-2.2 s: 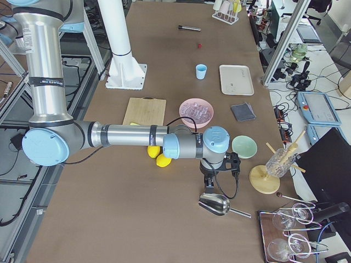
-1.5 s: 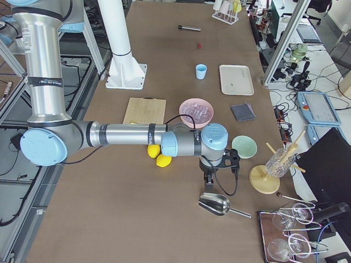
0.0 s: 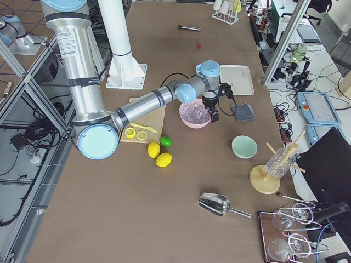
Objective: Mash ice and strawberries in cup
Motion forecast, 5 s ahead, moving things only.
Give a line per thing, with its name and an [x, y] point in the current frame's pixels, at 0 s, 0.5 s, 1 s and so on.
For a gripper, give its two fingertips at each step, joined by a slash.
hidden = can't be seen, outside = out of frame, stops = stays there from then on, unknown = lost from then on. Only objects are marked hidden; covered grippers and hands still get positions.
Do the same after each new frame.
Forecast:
clear ice cube: [202, 115] [202, 115] [202, 115] [202, 115] [202, 115] [202, 115] [203, 115] [204, 114] [204, 100] [204, 84] [204, 73]
robot's right gripper: [206, 109]/[213, 121] [201, 106]/[207, 116] [196, 108]/[202, 116] [195, 108]/[201, 116] [195, 108]/[202, 115] [195, 111]/[201, 117] [196, 112]/[201, 118] [199, 112]/[202, 116] [203, 103]/[206, 108] [203, 82]/[204, 87] [204, 68]/[204, 71]

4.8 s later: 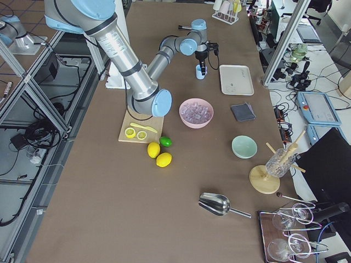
robot's right gripper: [203, 71]/[203, 75] [203, 64]/[203, 68] [203, 64]/[203, 68] [202, 65]/[202, 69] [202, 65]/[201, 69] [202, 61]/[201, 70] [199, 71]/[199, 80] [198, 96]/[200, 105] [194, 112]/[200, 121] [192, 114]/[199, 122] [191, 114]/[197, 121]

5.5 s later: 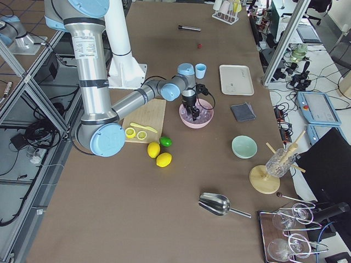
clear ice cube: [195, 119] [195, 117] [196, 113] [197, 110] [203, 85] [201, 68] [200, 65] [199, 65] hidden hidden hidden
robot's left gripper: outside outside outside outside outside outside outside outside outside outside/[198, 0] [201, 11]/[199, 15]
robot's right gripper: [189, 115]/[194, 120] [188, 117]/[192, 121] [188, 117]/[191, 120] [194, 108]/[196, 111] [202, 83]/[203, 85] [200, 65]/[200, 67] [198, 62]/[198, 64] [199, 63]/[200, 65] [199, 63]/[199, 66] [198, 61]/[199, 70] [201, 71]/[203, 81]

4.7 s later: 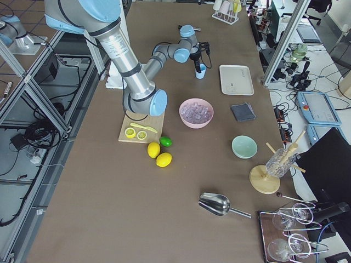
robot's left gripper: [200, 1]/[199, 4] [200, 17]/[199, 21] [199, 33]/[197, 38] [200, 43]/[199, 48] [201, 44]/[200, 49] [201, 44]/[200, 49] [201, 45]/[200, 49] [201, 46]/[201, 47] [201, 44]/[201, 46] [200, 42]/[199, 46] [198, 45]/[197, 48]
robot's right gripper: [199, 63]/[200, 73] [203, 77]/[205, 87] [206, 101]/[212, 112] [203, 123]/[211, 136] [197, 151]/[205, 166] [189, 178]/[195, 197] [188, 180]/[193, 199] stops

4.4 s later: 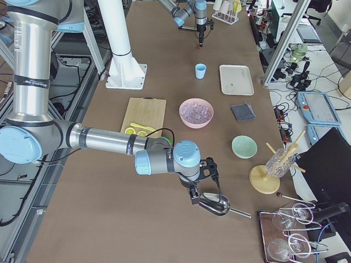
robot's left gripper: [201, 42]/[200, 46] [199, 44]/[198, 48] [197, 46]/[197, 48] [199, 43]/[199, 45] [199, 48]/[199, 51] [200, 60]/[199, 62] [199, 63]/[199, 66] [200, 56]/[200, 61] [201, 32]/[202, 36] [197, 17]/[196, 22] [198, 20]/[197, 25]

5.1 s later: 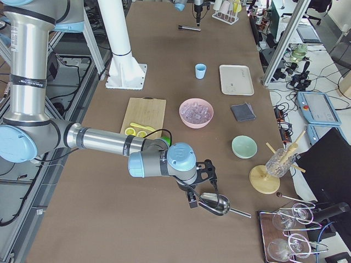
steel muddler with black tip: [189, 28] [189, 28] [189, 28] [190, 28] [191, 28] [203, 24] [219, 16] [228, 15] [223, 27] [217, 40] [211, 53]
robot's left gripper: [198, 21]/[197, 25] [197, 25]/[196, 29] [193, 28]/[192, 31] [192, 29]/[191, 31] [193, 29]/[192, 31] [203, 27]/[202, 29] [225, 14]/[225, 16] [233, 13]/[232, 15] [232, 23]/[231, 25] [222, 41]/[221, 44] [213, 52]/[213, 54]
robot's right gripper: [188, 182]/[193, 202] [186, 184]/[191, 205] [186, 184]/[191, 205] [188, 183]/[192, 204] [187, 182]/[191, 202] [186, 182]/[191, 203] [186, 183]/[190, 204] [185, 185]/[188, 206] [183, 189]/[185, 211] stops

